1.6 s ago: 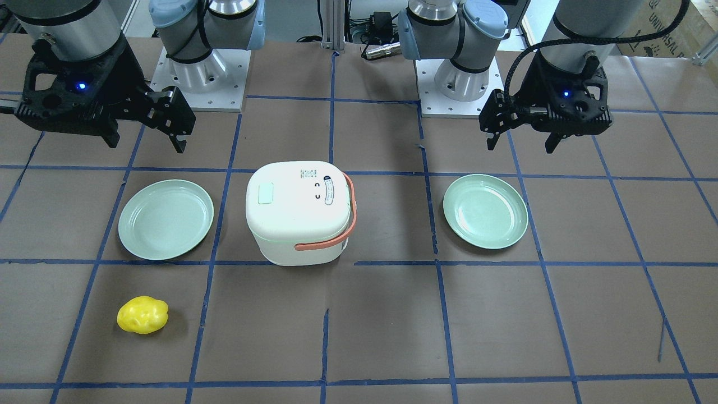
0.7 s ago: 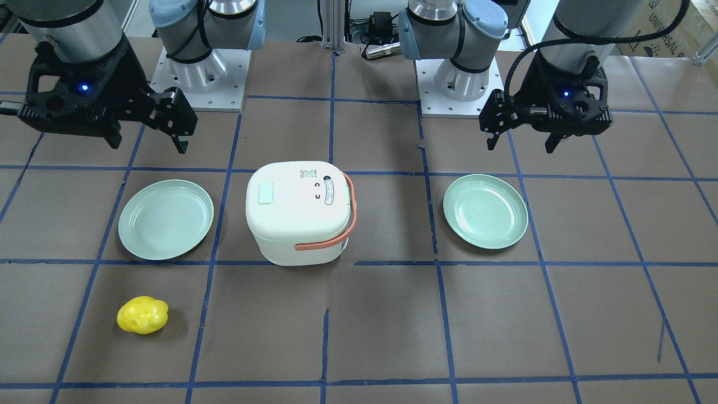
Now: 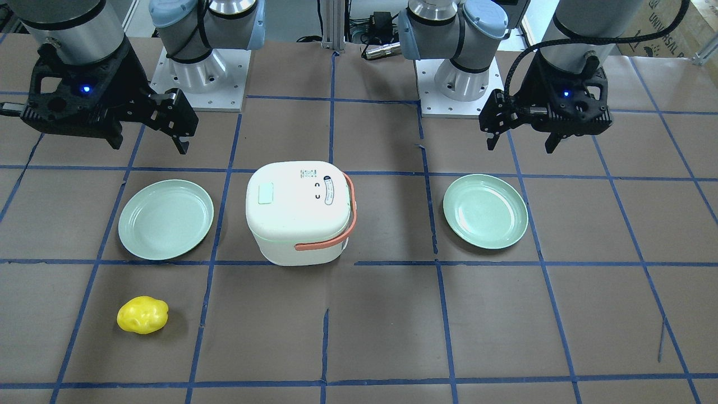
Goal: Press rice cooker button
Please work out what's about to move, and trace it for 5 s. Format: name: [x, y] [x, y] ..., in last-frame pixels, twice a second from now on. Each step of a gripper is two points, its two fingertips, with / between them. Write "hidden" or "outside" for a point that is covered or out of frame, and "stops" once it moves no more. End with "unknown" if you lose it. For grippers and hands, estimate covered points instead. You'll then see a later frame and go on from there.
robot's right gripper: [183, 150]/[121, 145] [183, 150]/[122, 144] [186, 148]/[124, 143] [187, 149]/[125, 144] [190, 148]/[130, 143] [198, 148]/[164, 147] [191, 139]/[191, 139] [202, 127]/[202, 127] [237, 137]/[236, 137] [256, 170]/[256, 170] [262, 182]/[262, 182]

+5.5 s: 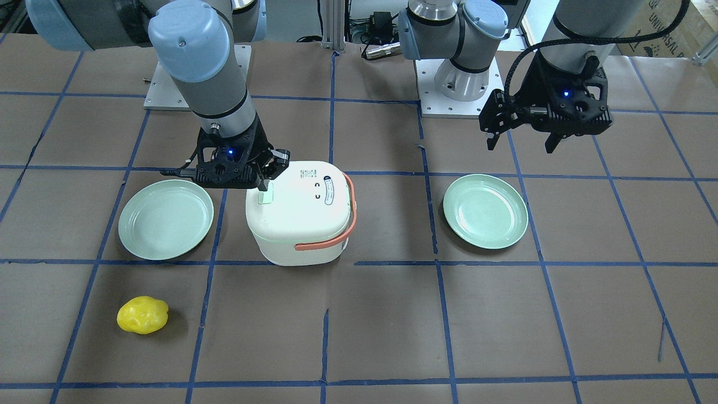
robot's right gripper: [264, 188]/[264, 188] [265, 195]/[264, 195] [265, 196]/[265, 196] [265, 196]/[265, 196] [266, 196]/[266, 196] [266, 197]/[266, 197] [267, 198]/[267, 198] [265, 199]/[264, 199] [258, 194]/[248, 194] [229, 178]/[201, 178] [197, 132]/[155, 132]

